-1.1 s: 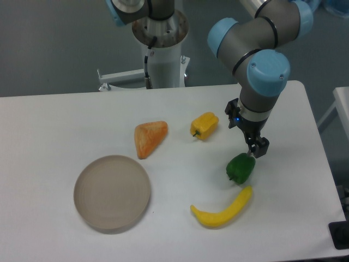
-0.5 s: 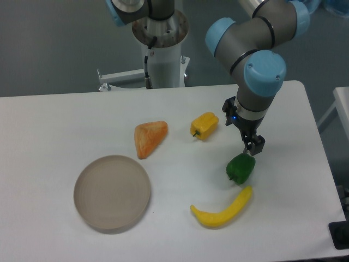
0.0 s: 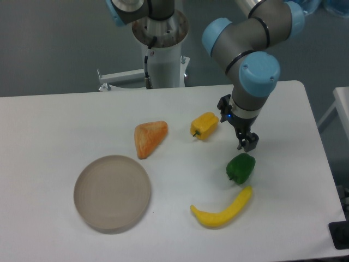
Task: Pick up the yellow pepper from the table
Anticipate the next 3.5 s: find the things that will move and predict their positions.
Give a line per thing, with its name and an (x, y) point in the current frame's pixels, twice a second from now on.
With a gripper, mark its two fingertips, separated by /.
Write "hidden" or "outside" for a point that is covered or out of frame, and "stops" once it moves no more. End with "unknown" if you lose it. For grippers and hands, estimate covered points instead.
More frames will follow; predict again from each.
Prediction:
yellow bell pepper: (204, 126) (204, 126) (204, 126) (206, 126) (208, 127) (213, 128) (230, 133) (238, 140)
gripper: (242, 149)/(226, 123) (226, 137)/(211, 114) (216, 130)/(199, 109) (212, 132)/(196, 113) (206, 132)/(197, 121) (217, 131)/(213, 126) (234, 136)/(230, 131) (242, 146)/(239, 141)

